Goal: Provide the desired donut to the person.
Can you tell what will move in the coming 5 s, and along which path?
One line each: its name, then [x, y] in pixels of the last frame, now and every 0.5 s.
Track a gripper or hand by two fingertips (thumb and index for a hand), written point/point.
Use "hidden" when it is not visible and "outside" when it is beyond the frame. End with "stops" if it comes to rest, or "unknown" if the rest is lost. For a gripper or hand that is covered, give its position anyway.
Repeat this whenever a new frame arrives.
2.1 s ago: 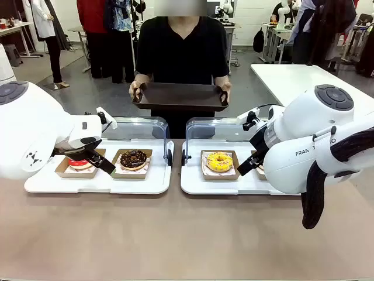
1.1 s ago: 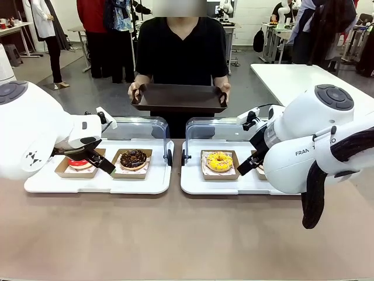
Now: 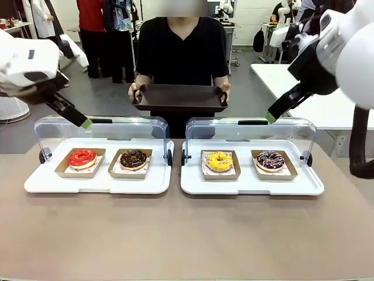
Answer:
hand on the left: [131, 97]/[137, 99] [131, 97]/[137, 99] [131, 97]/[137, 99] [132, 96]/[136, 99] [135, 94]/[135, 98] [138, 92]/[134, 98] [140, 90]/[134, 97] [141, 89]/[135, 97] [142, 88]/[137, 96] [143, 88]/[138, 96] [136, 90]/[131, 98]
hand on the right: [228, 95]/[223, 101] [228, 95]/[223, 101] [228, 95]/[223, 101] [227, 94]/[223, 100] [224, 91]/[224, 100] [221, 89]/[225, 99] [236, 89]/[241, 101] [262, 91]/[268, 106] [283, 93]/[290, 112] [282, 95]/[288, 116] [277, 95]/[285, 116]
robot's left gripper: [89, 128]/[70, 110] [90, 130]/[71, 113] [65, 121]/[56, 110] [5, 98]/[7, 100] outside outside stops
robot's right gripper: [293, 105]/[269, 120] [294, 106]/[270, 119] [319, 97]/[304, 99] [361, 84]/[360, 81] outside outside outside outside outside outside [370, 100]/[372, 110]

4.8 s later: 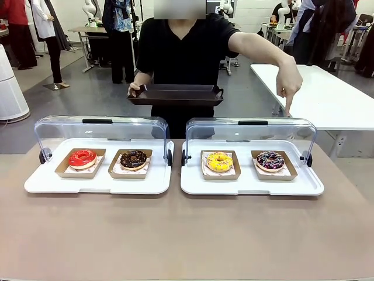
dark serving tray with handles: [176, 95] [168, 97] [167, 98] [169, 99] [172, 98] stops
hand on the left: [139, 89]/[134, 97] [131, 91]/[126, 99] [130, 93]/[125, 100] [131, 92]/[127, 101] [135, 91]/[130, 100] stops
hand on the right: [280, 95]/[287, 116] [273, 95]/[281, 117] [271, 94]/[279, 116] [269, 95]/[276, 117] [270, 95]/[276, 117] [271, 96]/[277, 117] [272, 96]/[277, 117] [272, 95]/[278, 117] [272, 95]/[278, 116] [272, 95]/[278, 116] [269, 94]/[275, 111]
robot's right gripper: outside [332, 107]/[341, 127] [298, 150]/[314, 171] [289, 159]/[299, 183] [290, 162]/[302, 184] [288, 169]/[300, 191] [287, 166]/[298, 184] [287, 165]/[297, 183] [286, 166]/[297, 183] [286, 168]/[296, 186] [285, 171]/[296, 189]

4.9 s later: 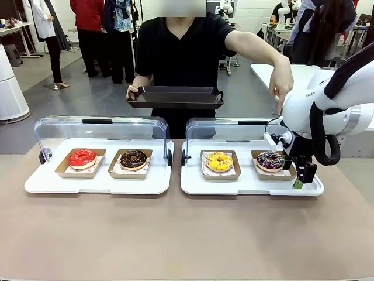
dark serving tray with handles: [175, 97] [174, 99] [179, 100] [181, 101] [179, 100] [179, 99] [179, 98] [178, 97] [174, 99] [173, 107] [174, 109]
purple white-drizzled donut in cardboard box: [273, 164] [273, 164] [274, 165] [273, 169] [276, 169] [293, 169] [308, 143] [313, 106] [311, 103] stops
hand on the left: [137, 90]/[133, 98] [137, 91]/[132, 100] [140, 93]/[135, 101] [141, 93]/[137, 102] [132, 96]/[137, 99] [130, 96]/[136, 98] [129, 96]/[135, 97] [127, 95]/[133, 95] [115, 96]/[123, 98] [108, 103]/[117, 106] [108, 105]/[116, 109]
hand on the right: [272, 95]/[279, 115] [255, 93]/[261, 95] [234, 98]/[232, 107] [230, 100]/[225, 107] [231, 100]/[226, 105] [231, 99]/[226, 104] [231, 98]/[225, 104] [230, 97]/[225, 102] [230, 91]/[233, 102] [234, 97]/[236, 109] [236, 99]/[237, 111]
robot's right gripper: [286, 171]/[296, 188] [285, 175]/[294, 190] [285, 179]/[292, 189] [288, 184]/[288, 185] [286, 183]/[287, 183] [301, 181]/[301, 181] [335, 151]/[335, 151] [335, 108]/[335, 108] [333, 105]/[333, 106] stops

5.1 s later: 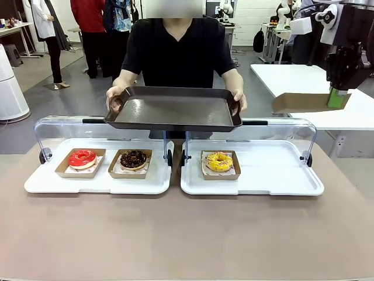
dark serving tray with handles: [174, 109] [175, 109] [175, 108] [175, 107] [175, 107] [175, 108] [175, 108] [173, 108] [172, 107] [174, 103] [178, 99]
purple white-drizzled donut in cardboard box: [311, 102] [274, 73] [217, 65] [197, 79] [203, 89] [209, 98] [209, 104] [207, 103] [206, 101] [207, 99] [208, 95]
hand on the left: [108, 105]/[116, 109] [109, 105]/[117, 109] [110, 104]/[118, 108] [109, 104]/[118, 107] [110, 105]/[118, 108] [110, 105]/[118, 109] [110, 106]/[118, 109] [107, 106]/[116, 109] [107, 105]/[115, 108] [112, 102]/[120, 104] [122, 98]/[129, 100]
hand on the right: [236, 99]/[237, 111] [238, 98]/[237, 111] [239, 98]/[237, 110] [239, 97]/[237, 109] [240, 98]/[237, 109] [240, 98]/[237, 109] [239, 98]/[236, 110] [238, 98]/[234, 109] [237, 97]/[233, 107] [235, 95]/[232, 104] [232, 91]/[230, 100]
robot's right gripper: [333, 105]/[333, 106] [299, 60]/[299, 60] [221, 72]/[221, 72] [205, 88]/[205, 88] [211, 98]/[211, 98] [220, 105]/[220, 109] [221, 102]/[221, 111] [221, 95]/[221, 109] [221, 94]/[222, 108] [280, 88]/[291, 104] [347, 117]/[364, 138]

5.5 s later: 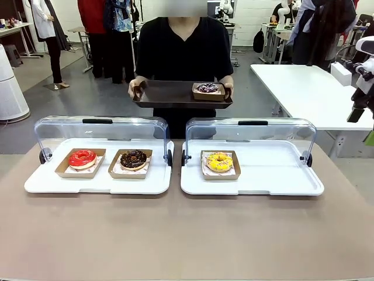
hand on the left: [131, 95]/[138, 95] [133, 94]/[139, 95] [133, 94]/[140, 96] [133, 95]/[140, 96] [133, 95]/[140, 96] [134, 95]/[141, 96] [136, 95]/[143, 96] [100, 93]/[100, 102] [64, 90]/[57, 108] [64, 93]/[57, 112] [59, 96]/[52, 115]
hand on the right: [229, 88]/[227, 96] [226, 84]/[229, 96] [226, 83]/[230, 95] [225, 83]/[230, 94] [225, 84]/[230, 95] [227, 85]/[230, 96] [228, 86]/[231, 97] [228, 84]/[232, 94] [227, 81]/[232, 91] [227, 82]/[231, 91] [222, 83]/[227, 93]
robot's right gripper: [352, 123]/[367, 143] [352, 122]/[367, 143] [352, 122]/[367, 143] [354, 118]/[368, 138] outside outside outside stops

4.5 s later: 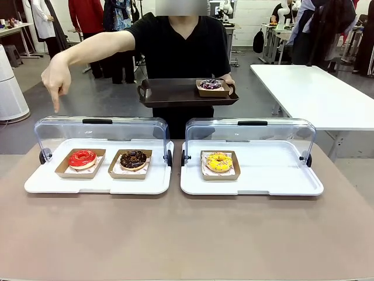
dark serving tray with handles: [188, 93] [183, 95] [180, 96] [181, 96] [187, 97] stops
purple white-drizzled donut in cardboard box: [213, 88] [208, 90] [205, 92] [206, 91] [212, 92] [214, 93] stops
hand on the left: [64, 93]/[57, 112] [59, 96]/[52, 115] [58, 96]/[51, 116] [61, 97]/[56, 116] [68, 96]/[62, 115] stops
hand on the right: [227, 82]/[231, 91] [222, 83]/[227, 93] [219, 85]/[224, 95] [221, 85]/[225, 95] [227, 86]/[232, 96] stops
robot's left gripper: outside outside outside/[9, 140] [11, 186]/[32, 164] [23, 186]/[41, 165] [24, 187]/[43, 166] [39, 186]/[58, 167] [43, 184]/[60, 166] [48, 185]/[64, 167] [53, 187]/[65, 175] [57, 185]/[66, 175]

